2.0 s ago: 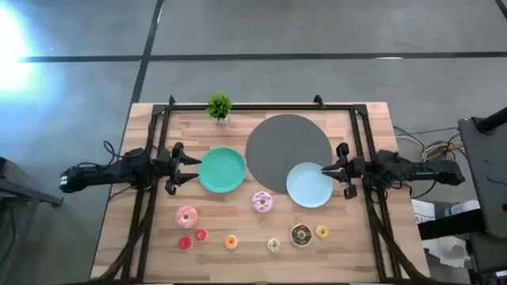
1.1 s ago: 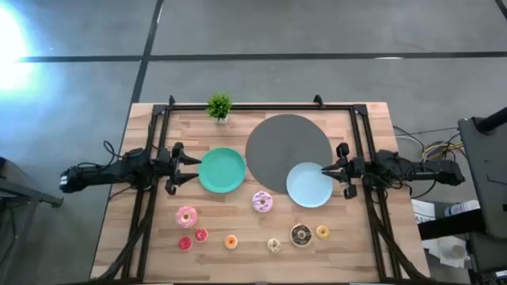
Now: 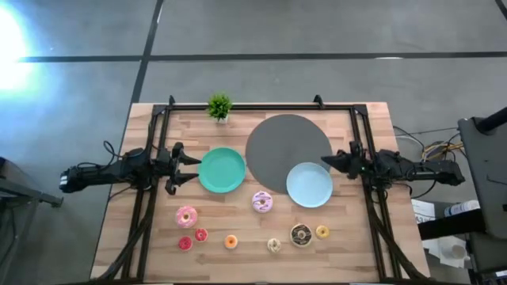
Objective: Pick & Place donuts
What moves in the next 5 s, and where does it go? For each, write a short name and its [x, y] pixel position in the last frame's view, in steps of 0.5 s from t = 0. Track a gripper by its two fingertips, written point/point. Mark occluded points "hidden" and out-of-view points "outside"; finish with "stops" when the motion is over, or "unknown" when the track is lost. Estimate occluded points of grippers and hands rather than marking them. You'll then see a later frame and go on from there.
robot's right gripper: [322, 158]/[321, 158] [326, 147]/[326, 147] [314, 186]/[314, 187] [329, 224]/[333, 221] [322, 231]/[327, 227] [320, 235]/[324, 231] [318, 240]/[322, 235] [318, 229]/[318, 229] [318, 195]/[318, 195] [315, 197]/[321, 191] [309, 201]/[313, 193]

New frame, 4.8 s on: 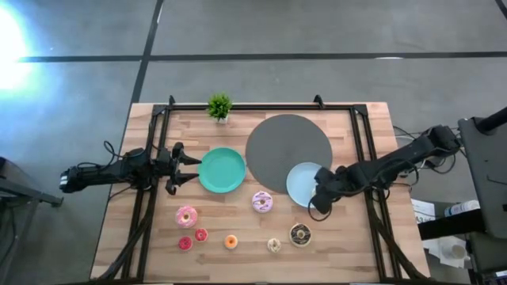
robot's left gripper: [201, 164]/[200, 174] [199, 156]/[196, 159] [200, 157]/[197, 160] [200, 158]/[198, 161] [200, 158]/[198, 161] [200, 158]/[198, 161] [200, 157]/[197, 161] [200, 157]/[197, 159] [199, 156]/[195, 157] [200, 181]/[200, 187] [209, 206]/[209, 217]
robot's right gripper: [318, 197]/[324, 190] [298, 220]/[300, 210] [276, 243]/[274, 232] [274, 245]/[273, 237] [274, 243]/[274, 240] [291, 205]/[291, 205] [322, 182]/[322, 182] [321, 179]/[325, 177] [308, 180]/[314, 170] [296, 192]/[301, 181] [303, 197]/[306, 186]

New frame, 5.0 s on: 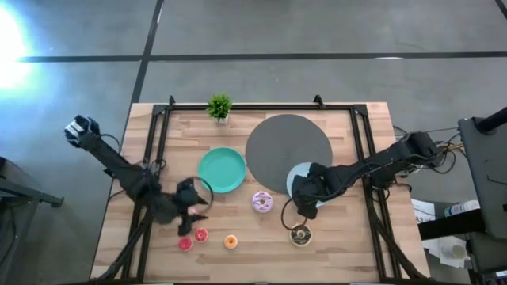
small orange donut: [231, 241] [231, 241] [231, 241] [231, 241] hidden [256, 209] [260, 203] [263, 203] hidden hidden hidden
robot's left gripper: [209, 206]/[209, 217] [225, 231]/[225, 244] [231, 243]/[231, 255] [233, 245]/[232, 252] [230, 244]/[230, 244] [251, 216]/[251, 216] [260, 206]/[260, 206] [263, 205]/[263, 205] [264, 203]/[264, 203] [264, 191]/[265, 197] [251, 190]/[253, 198]
robot's right gripper: [303, 197]/[306, 186] [308, 195]/[311, 184] [314, 194]/[316, 183] [312, 195]/[314, 184] [299, 203]/[299, 191] [278, 205]/[274, 193] [272, 207]/[268, 194] [267, 207]/[263, 195] [266, 203]/[264, 198] [271, 200]/[271, 200] [300, 182]/[300, 182]

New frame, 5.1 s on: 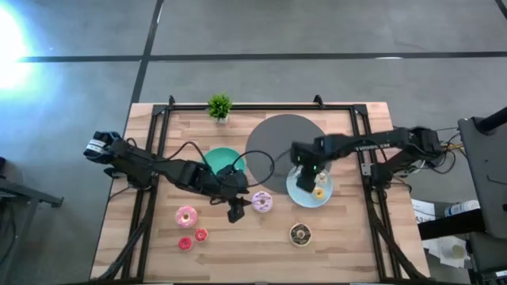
small red sprinkled donut: [201, 235] [201, 235] [201, 235] [201, 235] [201, 235] [210, 226] [222, 216] [245, 178] [258, 173] [268, 180] [270, 182]
robot's left gripper: [249, 192]/[251, 200] [246, 191]/[249, 199] [233, 194]/[235, 202] [196, 231]/[196, 240] [202, 224]/[202, 233] [202, 227]/[202, 233] [213, 228]/[213, 228] [245, 174]/[245, 174] [258, 169]/[258, 169] [268, 174]/[268, 174] [271, 176]/[271, 176]
robot's right gripper: [304, 177]/[304, 177] [312, 175]/[314, 172] [314, 167]/[317, 159] [302, 182]/[301, 173] [297, 183]/[297, 174] [297, 184]/[297, 175] [295, 183]/[296, 174] [288, 196]/[290, 191] [277, 187]/[279, 184] [272, 184]/[275, 181] [271, 183]/[274, 180]

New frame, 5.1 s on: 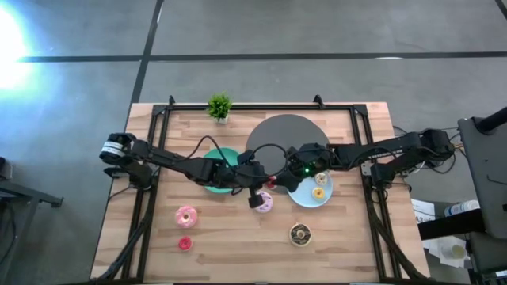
robot's left gripper: [271, 176]/[271, 176] [267, 175]/[269, 181] [257, 187]/[259, 194] [257, 187]/[259, 194] [255, 186]/[257, 194] [214, 217]/[214, 225] [187, 244]/[191, 250] [180, 241]/[185, 245] [183, 245]/[188, 249] [190, 249]/[191, 249] [230, 204]/[230, 204]
robot's right gripper: [272, 183]/[274, 181] [281, 185]/[281, 185] [308, 196]/[308, 196] [305, 197]/[305, 197] [304, 189]/[307, 182] [297, 198]/[296, 189] [289, 200]/[288, 191] [288, 201]/[287, 192] [288, 200]/[288, 192] [288, 200]/[288, 192] [300, 181]/[302, 174]

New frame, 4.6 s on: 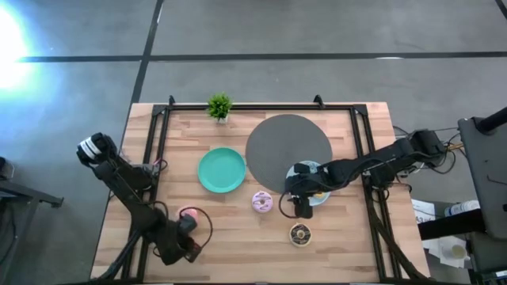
small hot pink donut: hidden hidden hidden [285, 173] [286, 173] [290, 173] [301, 171] hidden [303, 174] stops
robot's left gripper: [195, 250]/[195, 250] [243, 190]/[243, 190] [276, 164]/[276, 164] [285, 169]/[285, 169] [286, 169]/[286, 169] [285, 168]/[286, 170] [272, 173]/[275, 181] [257, 181]/[261, 189] [227, 182]/[232, 188] [207, 195]/[212, 202] [181, 203]/[186, 209]
robot's right gripper: [288, 200]/[288, 191] [306, 173]/[310, 167] [301, 177]/[304, 173] [292, 176]/[295, 172] [287, 177]/[292, 173] [289, 178]/[290, 177] [305, 176]/[305, 176] [304, 181]/[304, 181] [304, 179]/[307, 176] [308, 171]/[313, 166] [305, 174]/[308, 168]

